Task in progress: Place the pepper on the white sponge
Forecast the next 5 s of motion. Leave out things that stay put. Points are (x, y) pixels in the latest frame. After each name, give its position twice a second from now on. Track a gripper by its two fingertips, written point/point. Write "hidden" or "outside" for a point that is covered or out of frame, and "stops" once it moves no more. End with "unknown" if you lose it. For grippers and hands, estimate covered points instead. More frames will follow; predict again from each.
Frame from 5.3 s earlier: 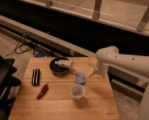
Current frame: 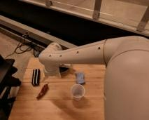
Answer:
dark red pepper: (43, 92) (44, 90) (45, 89) (47, 87) (48, 85) (49, 84) (51, 82) (52, 80) (53, 79) (54, 77) (56, 76)
robot's right gripper: (44, 81)/(60, 77) (41, 85)/(56, 83) (40, 89)/(54, 86) (38, 90)/(53, 87) (36, 92)/(51, 89) (34, 94)/(49, 91) (37, 93)/(47, 91) (41, 91)/(46, 90) (46, 86)/(50, 85) (49, 79)/(53, 79) (55, 73)/(59, 72)

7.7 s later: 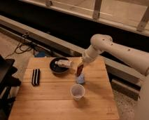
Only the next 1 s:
dark red pepper: (80, 70) (79, 74) (79, 77)
robot's right gripper: (79, 67)/(83, 67) (77, 71)/(84, 72) (75, 72)/(86, 74)

